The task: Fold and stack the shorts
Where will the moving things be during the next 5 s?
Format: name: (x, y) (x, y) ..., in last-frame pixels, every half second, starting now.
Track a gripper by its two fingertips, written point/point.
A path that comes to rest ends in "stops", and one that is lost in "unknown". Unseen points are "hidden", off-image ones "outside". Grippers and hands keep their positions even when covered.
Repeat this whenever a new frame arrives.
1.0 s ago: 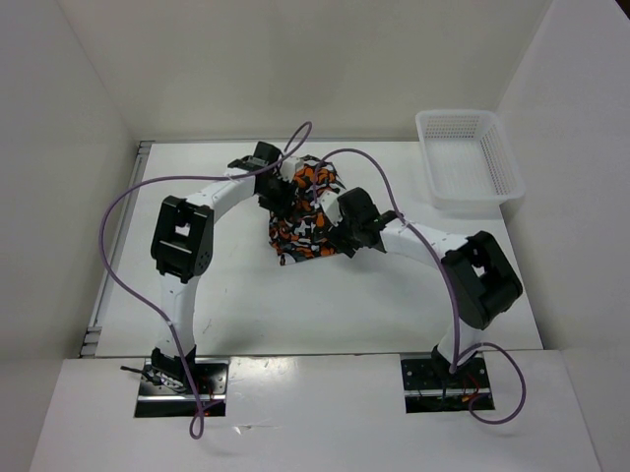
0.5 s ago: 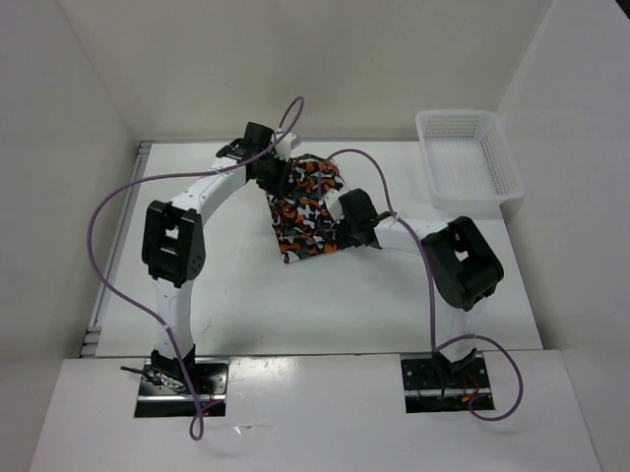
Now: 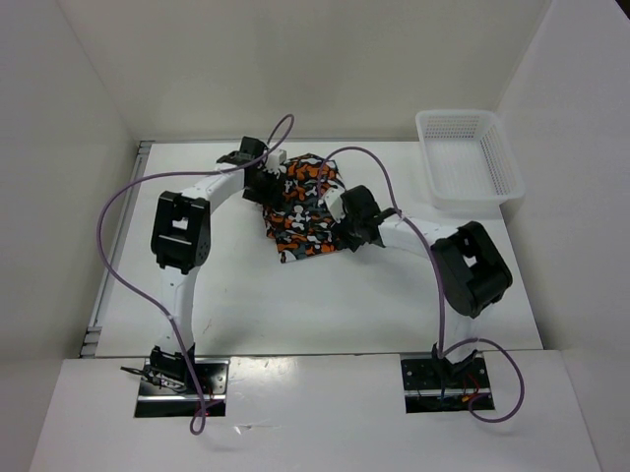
orange camouflage shorts: (308, 208) (308, 208) (307, 208) (301, 224) (297, 232) (295, 234) (292, 234) stops
robot's left gripper: (262, 203)/(280, 208) (259, 171)/(280, 179) (280, 229)/(297, 236) (271, 241)/(289, 249) (265, 250)/(284, 259) (260, 251)/(279, 259) (252, 261)/(273, 270) (257, 235)/(282, 248) (206, 176)/(234, 181) (171, 206)/(203, 206) (155, 209)/(189, 207)
robot's right gripper: (348, 241)/(358, 229) (336, 204)/(342, 197) (348, 232)/(351, 230) (340, 259)/(342, 257) (325, 201)/(327, 199) (319, 203)/(320, 203) (320, 188)/(320, 188) (321, 178)/(326, 177) (370, 145)/(383, 139) (410, 189)/(424, 181) (410, 197)/(425, 189)

